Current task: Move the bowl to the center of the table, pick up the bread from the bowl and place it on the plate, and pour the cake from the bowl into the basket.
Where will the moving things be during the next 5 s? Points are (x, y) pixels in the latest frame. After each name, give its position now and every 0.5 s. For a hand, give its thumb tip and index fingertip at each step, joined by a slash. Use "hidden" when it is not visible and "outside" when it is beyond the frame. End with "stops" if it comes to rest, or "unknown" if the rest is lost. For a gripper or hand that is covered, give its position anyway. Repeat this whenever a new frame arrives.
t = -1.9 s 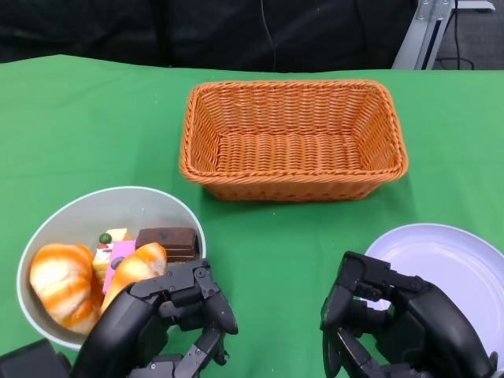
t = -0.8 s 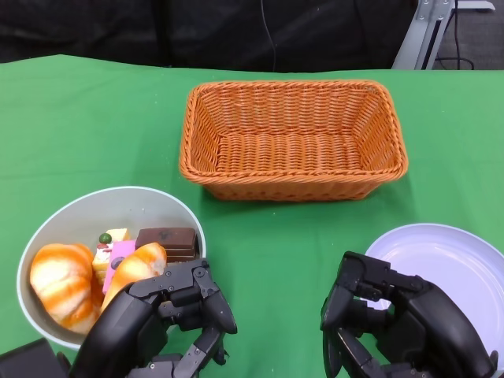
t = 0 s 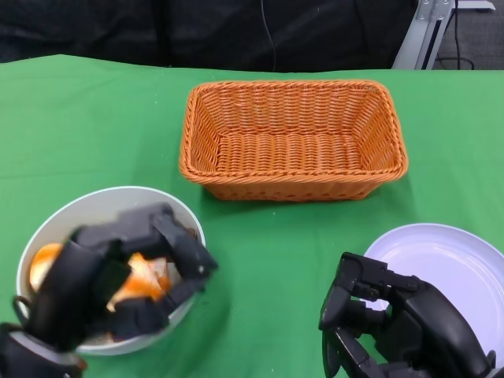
gray bowl: (111, 271) (111, 271) (111, 271) (111, 271) (111, 271) (120, 272) (129, 272) (138, 273) (167, 275) (191, 275) (211, 274)
ring-shaped bread: (135, 294) (135, 294) (135, 294) (135, 294) (135, 294) (146, 294) (156, 295) (167, 295) (201, 294) (228, 292) (251, 289)
striped croissant: (65, 287) (65, 287) (65, 287) (65, 287) (65, 287) (74, 290) (83, 292) (91, 294) (122, 298) (147, 301) (168, 303)
pink cake slice: hidden (119, 268) (119, 268) (119, 268) (119, 268) (128, 269) (137, 270) (146, 271) (174, 273) (196, 274) (215, 273)
yellow cake slice: hidden (109, 255) (109, 255) (109, 255) (109, 255) (116, 256) (123, 258) (129, 259) (154, 262) (174, 263) (190, 264)
chocolate cake slice: (166, 245) (166, 245) (166, 245) (166, 245) (166, 245) (174, 245) (181, 245) (189, 245) (214, 243) (232, 240) (247, 238)
salmon-red cake slice: hidden hidden hidden hidden hidden hidden hidden hidden (197, 258) (206, 257) (221, 256)
left robot hand: (201, 280)/(215, 268) (121, 193)/(120, 117) (64, 181)/(47, 102) (31, 191)/(0, 134) (23, 188)/(0, 161) (38, 194)/(18, 171) (54, 200)/(37, 180) (69, 206)/(55, 189) (97, 214)/(83, 198) (120, 223)/(107, 207) (141, 232)/(128, 215)
right robot hand: (333, 331)/(320, 328) (330, 329)/(318, 326) (328, 328)/(316, 326) (324, 329)/(312, 327) stops

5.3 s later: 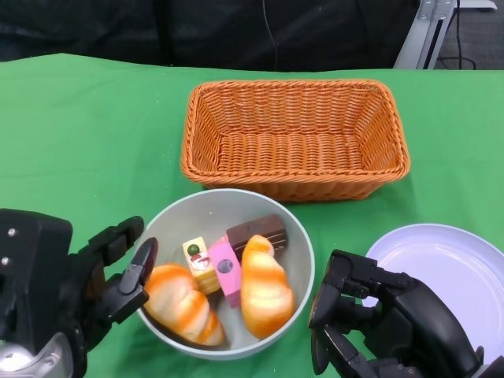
gray bowl: (224, 274) (251, 278) (266, 280) stops
ring-shaped bread: (266, 287) (296, 290) (314, 291) stops
striped croissant: (182, 304) (210, 310) (226, 312) stops
pink cake slice: (227, 272) (255, 277) (270, 279) stops
yellow cake slice: (202, 265) (225, 269) (239, 271) stops
chocolate cake slice: (257, 236) (279, 238) (293, 239) stops
salmon-red cake slice: (232, 255) (255, 258) (267, 260) stops
left robot hand: (154, 239)/(142, 221) (173, 248)/(165, 228) (179, 249)/(169, 223) (164, 229)/(144, 189) (172, 224)/(167, 178) (193, 259)/(201, 246) (203, 267)/(207, 263) (205, 263)/(209, 259) (206, 258)/(210, 255) stops
right robot hand: (323, 328)/(310, 326) (323, 328)/(310, 326) (323, 328)/(310, 326) (323, 328)/(311, 326) (328, 328)/(316, 325) (342, 323)/(329, 318) (357, 305)/(338, 294) (360, 293)/(323, 266) (363, 280)/(308, 238) (358, 281)/(295, 237) (343, 294)/(279, 252)

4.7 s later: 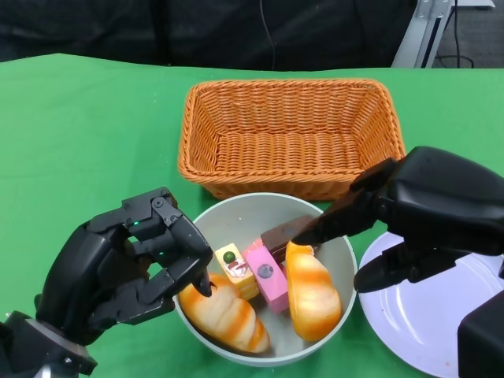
gray bowl: (265, 280) (265, 280) (265, 280) (265, 280) (265, 280) (265, 280) (265, 280) (265, 280) (263, 280) (259, 279) (252, 271)
ring-shaped bread: (313, 291) (313, 291) (313, 291) (313, 291) (314, 292) (316, 293) (309, 296) (303, 298) (296, 300) (288, 299) (280, 290)
striped croissant: (224, 312) (224, 312) (224, 312) (224, 312) (224, 312) (224, 312) (224, 312) (224, 312) (223, 312) (218, 308) (209, 297)
pink cake slice: (269, 278) (269, 278) (269, 278) (269, 279) (269, 279) (270, 280) (267, 281) (265, 282) (261, 282) (257, 278) (250, 267)
yellow cake slice: (238, 271) (238, 271) (238, 271) (238, 271) (238, 271) (238, 271) (237, 271) (235, 271) (233, 271) (230, 268) (224, 257)
left robot hand: (207, 258)/(212, 254) (210, 259)/(214, 255) (209, 257)/(214, 254) (213, 256)/(217, 253) (216, 256)/(221, 253) stops
right robot hand: (355, 284)/(291, 241) (337, 298)/(272, 258) (342, 303)/(278, 269) (338, 305)/(273, 272) (334, 308)/(268, 274) (336, 311)/(271, 277) (327, 314)/(264, 283) (319, 318)/(256, 288) (309, 320)/(250, 290) (299, 317)/(246, 284) (291, 303)/(244, 267)

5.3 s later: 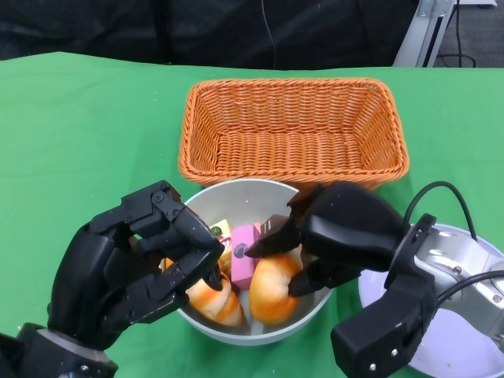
ring-shaped bread: (276, 281) (278, 270) (280, 267) (281, 269) (281, 255) (281, 239) (291, 238) (319, 222) (364, 216) (416, 240) (438, 273)
pink cake slice: (243, 256) (244, 247) (245, 242) (247, 242) (245, 227) (243, 213) (250, 207) stops
yellow cake slice: (220, 246) (218, 243) (218, 242) (218, 242) (221, 237) (225, 234) (232, 243) stops
chocolate cake slice: (284, 235) (286, 227) (288, 226) (289, 229) (284, 218) (282, 209) (284, 230) (286, 236) stops
salmon-red cake slice: (260, 246) (259, 242) hidden hidden hidden hidden (265, 263) stops
left robot hand: (218, 252)/(223, 249) (218, 251)/(222, 248) (217, 251)/(222, 248) (217, 251)/(221, 248) (217, 251)/(221, 248) (217, 251)/(221, 248) (215, 251)/(220, 247) (213, 250)/(218, 247) (210, 249)/(215, 246) (206, 248)/(211, 245) (203, 247)/(208, 244)
right robot hand: (289, 290)/(245, 253) (291, 280)/(249, 241) (293, 280)/(257, 244) (296, 283)/(262, 249) (295, 270)/(263, 234) (296, 255)/(266, 217) (309, 255)/(278, 216) (340, 243)/(315, 198) (384, 239)/(370, 189) (429, 261)/(425, 213) (451, 289)/(449, 245)

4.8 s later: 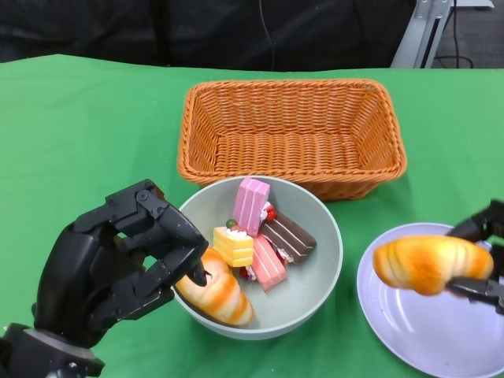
ring-shaped bread: (433, 264) (444, 287) (448, 304) (439, 300) (433, 302) (427, 302) (423, 296) (422, 276) (421, 269) stops
right robot hand: (446, 284)/(443, 237) (458, 295)/(458, 258) (458, 306)/(463, 273) (451, 303)/(449, 268) (447, 310)/(438, 260) (439, 311)/(430, 246) (427, 307)/(427, 225) (426, 306)/(428, 212) (417, 290)/(427, 188) (387, 264)/(382, 177) (354, 274)/(336, 191)

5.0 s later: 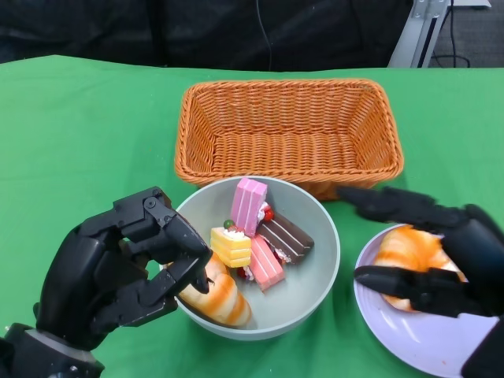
pink cake slice: (252, 206) (252, 206) (252, 206) (252, 206) (252, 206) (252, 206) (252, 206) (252, 206) (251, 206) (248, 205) (242, 204)
yellow cake slice: (234, 245) (234, 245) (234, 245) (234, 245) (234, 245) (234, 245) (234, 245) (233, 244) (232, 244) (228, 243) (222, 241)
chocolate cake slice: (287, 236) (287, 236) (287, 236) (287, 236) (287, 236) (287, 236) (287, 236) (286, 236) (285, 236) (282, 236) (275, 234)
left robot hand: (206, 256)/(211, 253) (206, 255)/(212, 252) (207, 254)/(213, 251) (208, 253)/(213, 250) (209, 252)/(215, 249) (205, 246)/(211, 242) (173, 224)/(180, 220) (158, 213)/(165, 208) (155, 209)/(162, 204) stops
right robot hand: (354, 274)/(336, 191) (309, 296)/(279, 214) (291, 323)/(250, 254) (274, 316)/(233, 249) (262, 304)/(226, 243) (252, 309)/(218, 251) (243, 321)/(209, 264) (237, 325)/(205, 262) (234, 323)/(205, 250) (230, 322)/(203, 245) (228, 321)/(199, 247)

